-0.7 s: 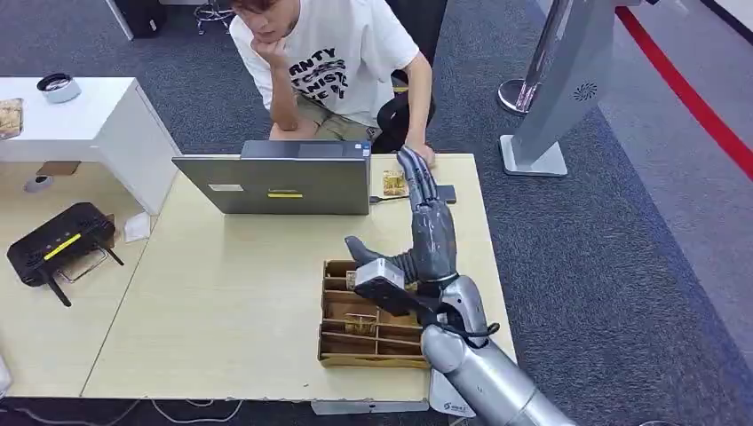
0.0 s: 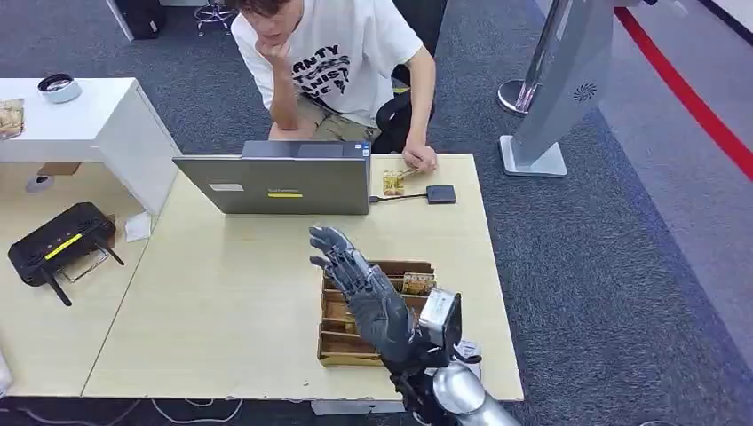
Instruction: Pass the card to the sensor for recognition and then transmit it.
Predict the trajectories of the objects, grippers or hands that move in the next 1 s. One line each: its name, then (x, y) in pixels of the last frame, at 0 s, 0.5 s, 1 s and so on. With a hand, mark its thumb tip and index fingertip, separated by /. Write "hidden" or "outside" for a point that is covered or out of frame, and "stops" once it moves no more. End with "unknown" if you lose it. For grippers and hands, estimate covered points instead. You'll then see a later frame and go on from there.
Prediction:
five-fingered robot hand: (328, 231)/(311, 229) (298, 247)/(279, 249) (284, 256)/(264, 260)
human hand on the left: (287, 44)/(262, 41) (288, 44)/(263, 41) (310, 110)/(294, 126)

